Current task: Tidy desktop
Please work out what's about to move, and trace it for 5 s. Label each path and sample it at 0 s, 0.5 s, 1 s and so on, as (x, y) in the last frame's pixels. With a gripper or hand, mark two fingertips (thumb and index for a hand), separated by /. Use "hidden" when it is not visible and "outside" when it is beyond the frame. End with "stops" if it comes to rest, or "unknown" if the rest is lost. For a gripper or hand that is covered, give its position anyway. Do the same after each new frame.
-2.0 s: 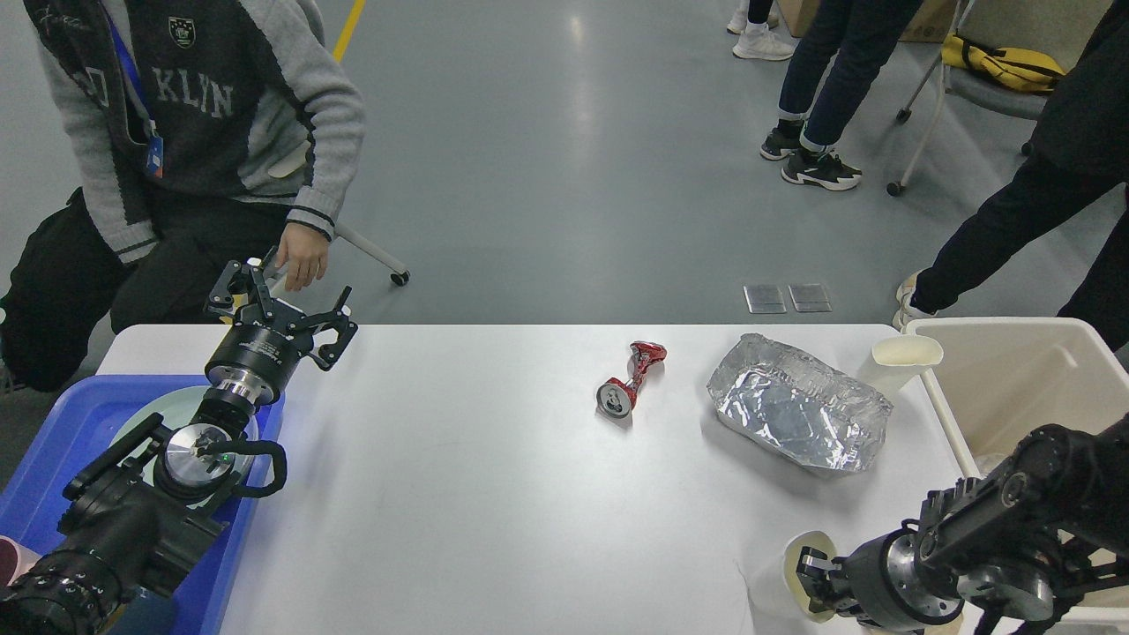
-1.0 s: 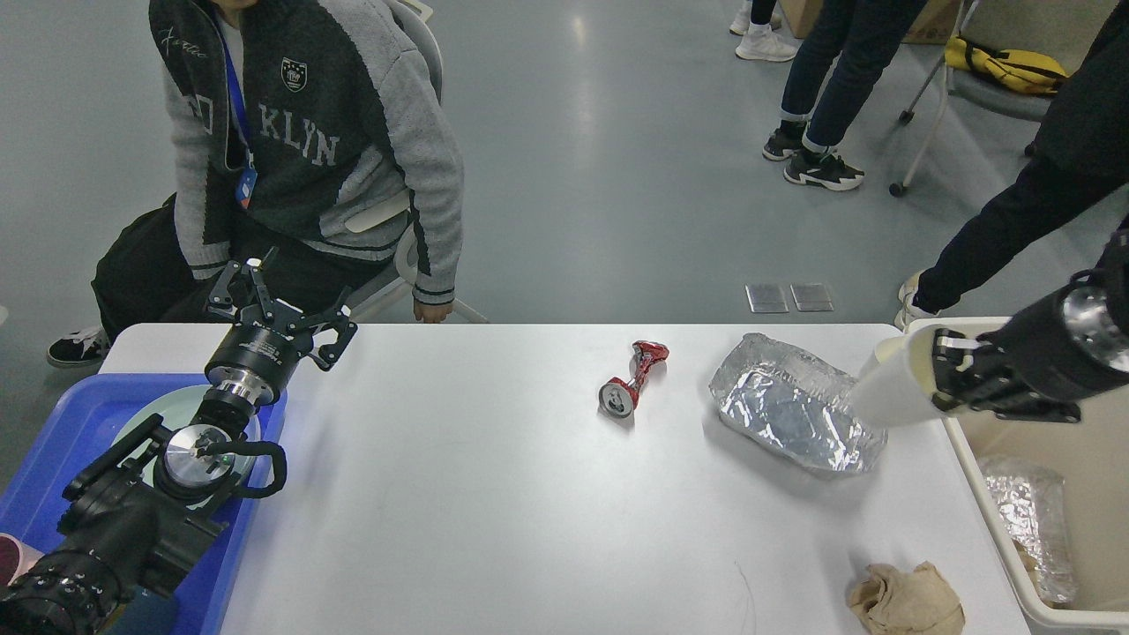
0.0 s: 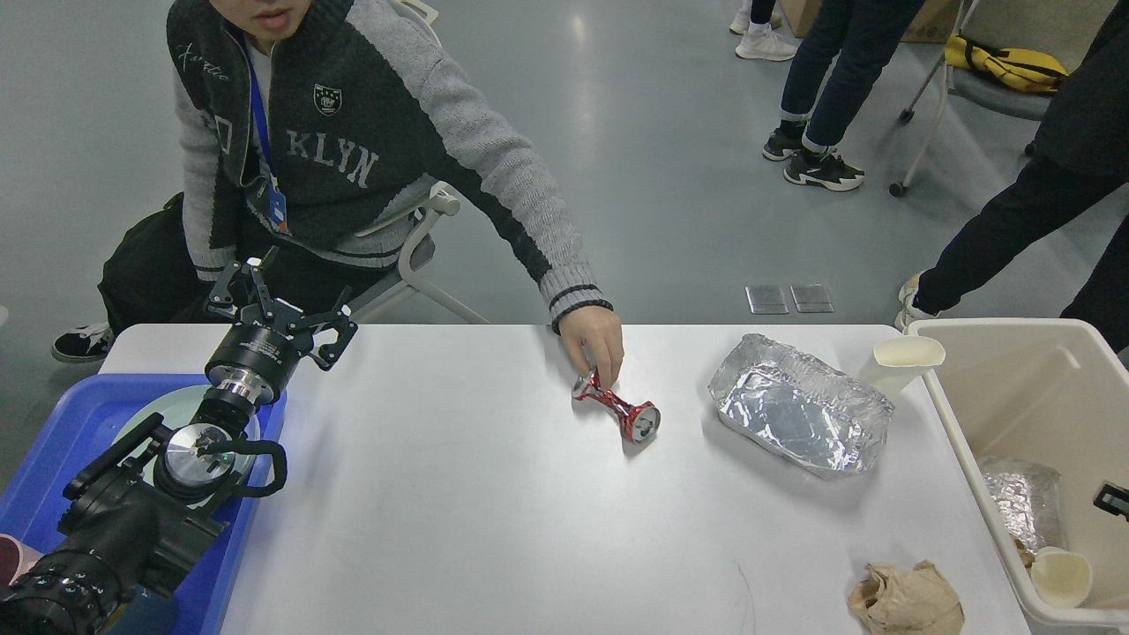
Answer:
crushed red can: (616, 409) (742, 507) (743, 508) (743, 508) (743, 508) (743, 508) (741, 510) (732, 508) (741, 453) (743, 376) (973, 366)
seated person's hand: (584, 374)/(605, 388) (292, 251)/(278, 274) (208, 277)/(216, 312) (103, 285)/(127, 305) (45, 266)/(63, 289) (0, 261)/(2, 295) outside outside outside outside outside
robot's right gripper: (1114, 489)/outside (1125, 387)/outside (886, 349)/(971, 377) (782, 456)/(866, 488) (750, 455)/(820, 504) (743, 491)/(815, 518) (752, 513)/(803, 535) (768, 538)/(768, 538) (775, 519)/(775, 519) (783, 380)/(783, 380) (1011, 380)/(1011, 380)

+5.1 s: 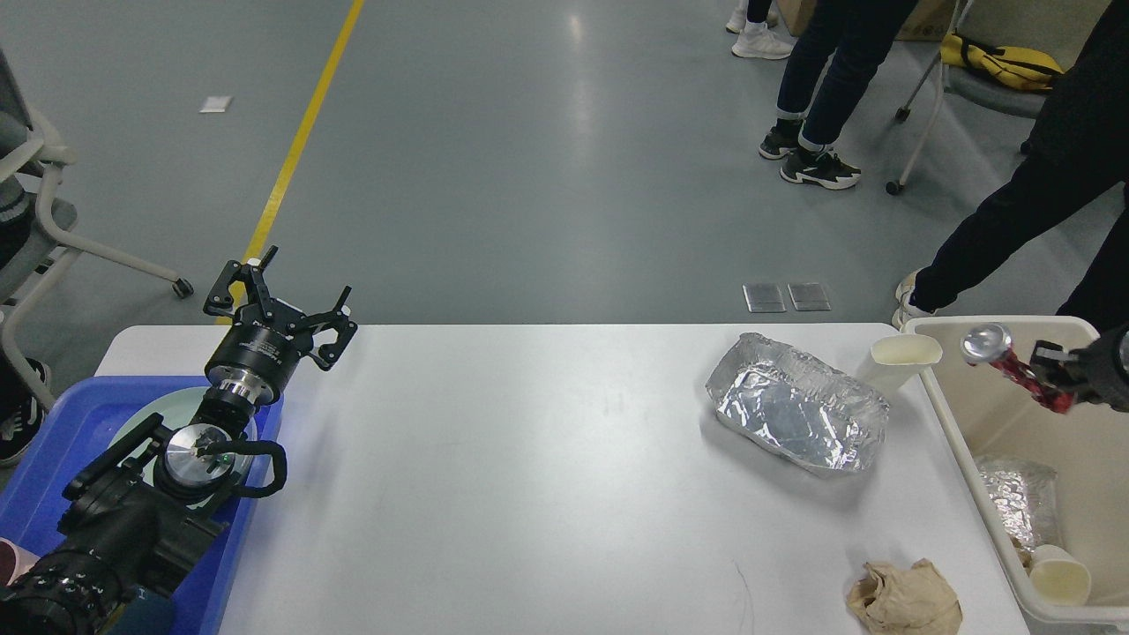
crushed red can: (1016, 367) (1056, 440) (1014, 492) hidden hidden hidden hidden hidden hidden hidden hidden
robot's right gripper: (1051, 387)/(1051, 387) (1082, 425)/outside (1084, 440)/outside (1068, 372)/outside (1036, 272)/(1106, 310) (848, 273)/(906, 316) (705, 423)/(778, 431) (665, 414)/(737, 416) (694, 423)/(765, 431) (740, 410)/(810, 434) (792, 433)/(859, 460)

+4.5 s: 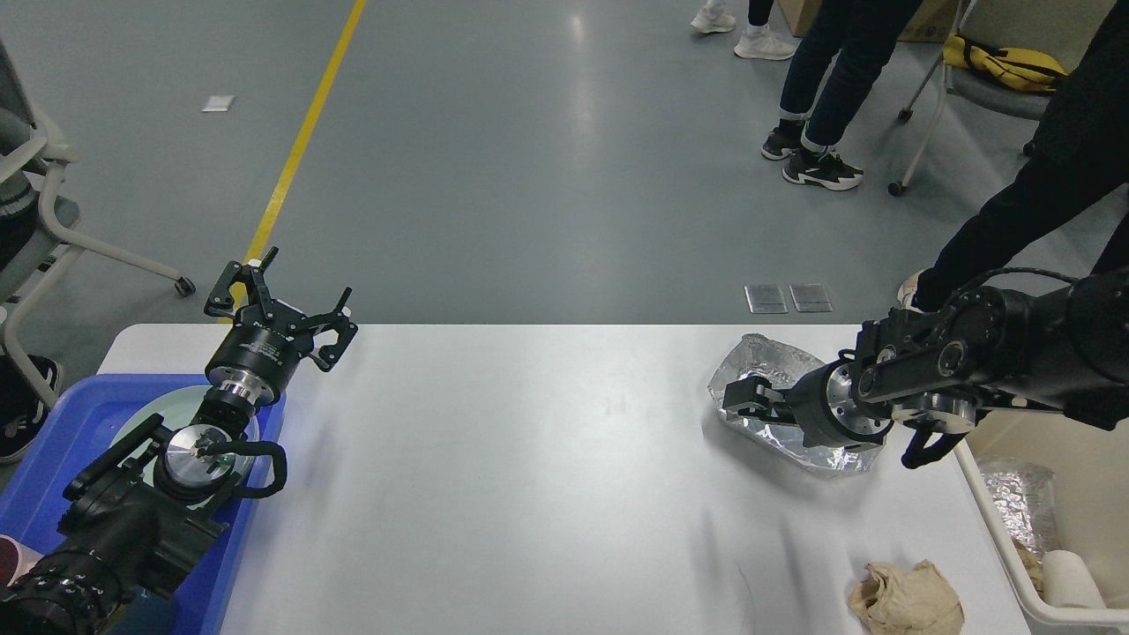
aluminium foil tray: (799, 404) (799, 404) (799, 404) (799, 404) (799, 408) (794, 388) (751, 355) (929, 379) (1049, 395) (1007, 388) (966, 381)
robot's right gripper: (743, 408)/(812, 432) (795, 435)/(862, 462) (823, 450)/(883, 478) (859, 467)/(859, 467) (858, 466)/(858, 466) (878, 440)/(878, 440) (848, 389)/(848, 389) (1112, 436)/(1112, 436) outside (1077, 436)/outside (1022, 351)/(1079, 398)

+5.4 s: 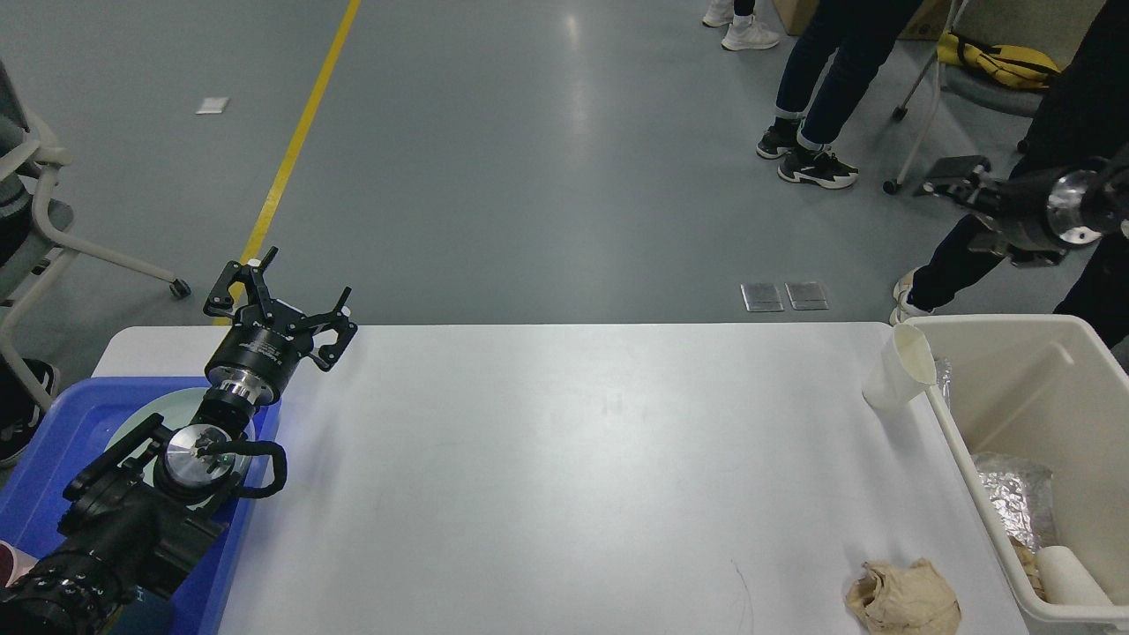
white paper cup: (900, 367) (911, 370) (903, 370) (900, 367) (903, 369) (904, 369) (911, 369) (935, 372) (944, 330) (788, 330) (838, 402)
robot's right gripper: (931, 196)/(983, 242) (685, 388)/(764, 396) (810, 328)/(880, 354) (1017, 326)/(1081, 369) (975, 363)/(1035, 404) (931, 358)/(990, 395) (952, 385)/(952, 385) (959, 384)/(959, 384) (961, 333)/(961, 333) (804, 342)/(804, 342) (849, 395)/(849, 395)

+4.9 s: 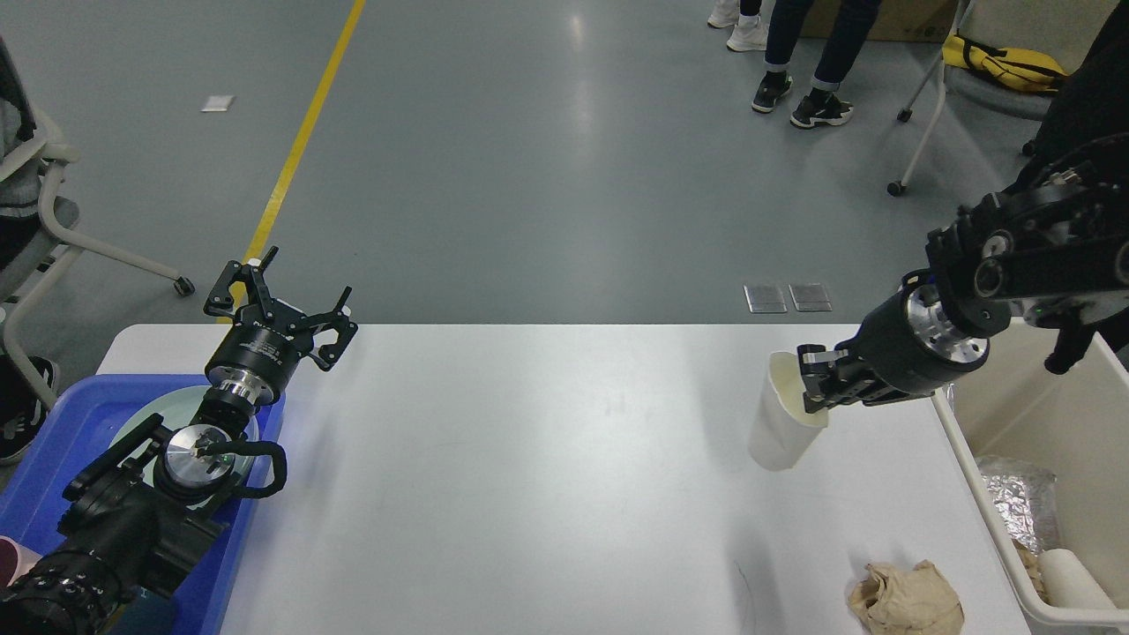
white paper cup: (787, 411) (1056, 365) (1018, 464) hidden hidden hidden hidden hidden hidden hidden hidden
robot's right gripper: (803, 410)/(803, 410) (1115, 383)/(1115, 383) (1063, 416)/outside (1062, 414)/outside (1031, 361)/(1102, 398) (944, 227)/(1006, 265) (786, 299)/(853, 326) (740, 416)/(816, 436) (745, 412)/(820, 432) (747, 419)/(820, 449) (744, 423)/(817, 452)

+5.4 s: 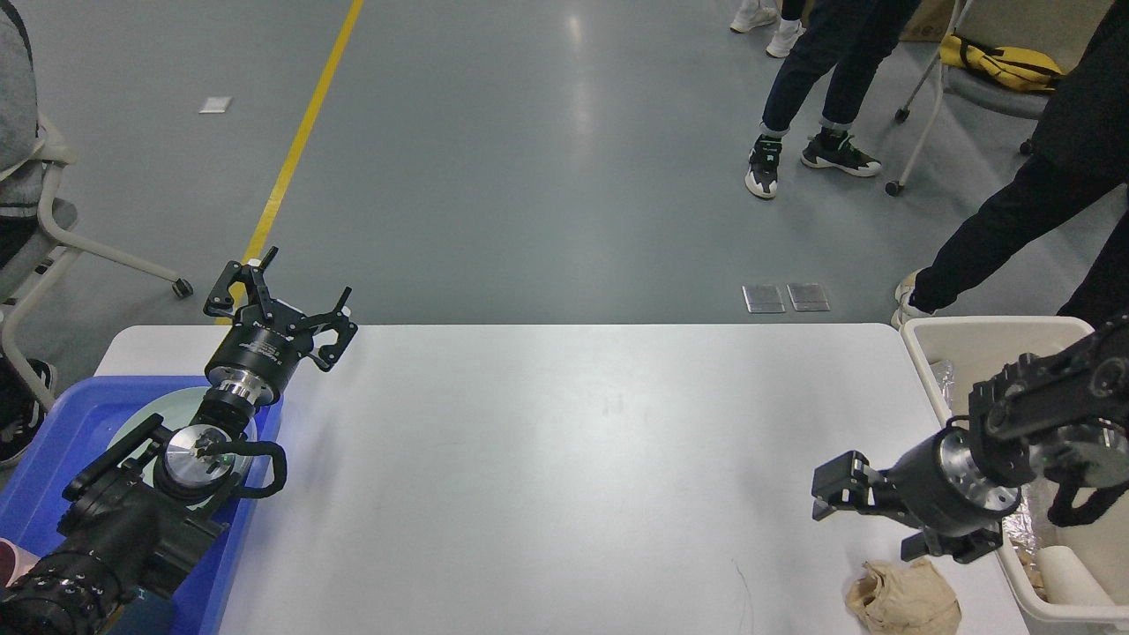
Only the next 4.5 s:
crumpled brown paper: (905, 600) (905, 600) (905, 600) (899, 594) (772, 496) (646, 399) (654, 413) (658, 421) stops
robot's right gripper: (815, 508)/(895, 543) (855, 577)/(938, 612) (892, 606)/(912, 614) (916, 602)/(916, 602) (879, 514)/(879, 514) (794, 365)/(794, 365) (1019, 377)/(1019, 377) (1065, 428)/(1065, 428) (998, 382)/(1071, 411) (906, 190)/(967, 230)

